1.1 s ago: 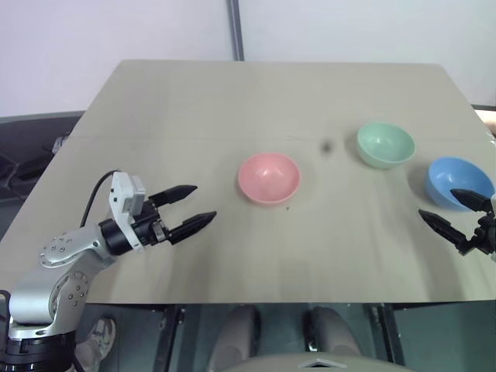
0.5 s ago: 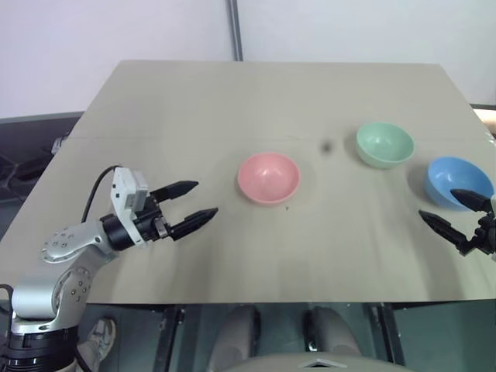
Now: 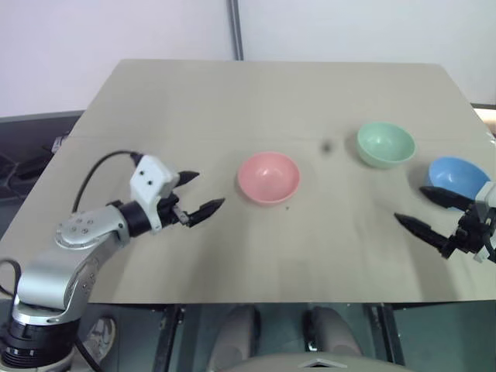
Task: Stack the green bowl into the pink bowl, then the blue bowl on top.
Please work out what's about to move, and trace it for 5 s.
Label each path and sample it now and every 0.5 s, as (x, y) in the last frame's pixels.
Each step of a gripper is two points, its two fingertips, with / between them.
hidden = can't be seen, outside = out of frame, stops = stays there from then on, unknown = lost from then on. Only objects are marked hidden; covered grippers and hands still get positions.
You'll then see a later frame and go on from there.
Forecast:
pink bowl: (269, 178) (269, 178) (273, 180) (302, 197) (307, 211) (312, 222) stops
green bowl: (386, 145) (386, 145) (386, 145) (386, 145) (386, 145) (386, 144) (386, 141) (387, 146) (364, 181) (341, 197) (313, 219)
left gripper: (200, 173)/(226, 198) (234, 168)/(234, 204) (254, 185)/(248, 199) (278, 218)/(280, 225) (260, 200)/(253, 227) (244, 184)/(236, 226) (236, 175)/(252, 211) (229, 173)/(246, 209) (220, 189)/(223, 230) (209, 195)/(205, 239) (216, 191)/(215, 234)
right gripper: (419, 188)/(394, 214) (387, 207)/(370, 243) (396, 210)/(374, 244) (411, 212)/(382, 245) (415, 207)/(386, 238) (413, 190)/(386, 219) (388, 141)/(372, 166) (381, 162)/(369, 172) (359, 207)/(346, 219) (342, 195)/(330, 217) (376, 181)/(360, 209)

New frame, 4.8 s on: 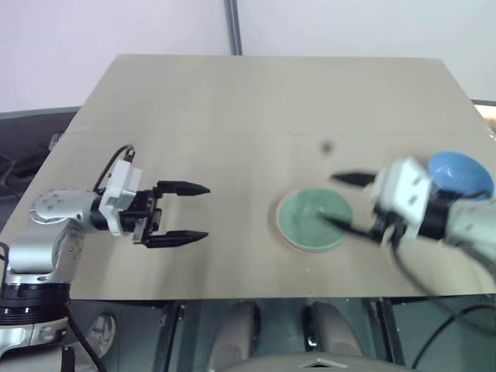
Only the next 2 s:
blue bowl: (460, 183) (452, 174) (402, 188) (353, 202) (325, 216)
left gripper: (211, 191)/(208, 234) (225, 191)/(226, 235) (219, 189)/(223, 230) (214, 186)/(221, 225) (211, 186)/(222, 222)
right gripper: (329, 177)/(318, 215) (445, 187)/(422, 200) (400, 190)/(383, 211) (356, 193)/(343, 221) (339, 180)/(326, 212)

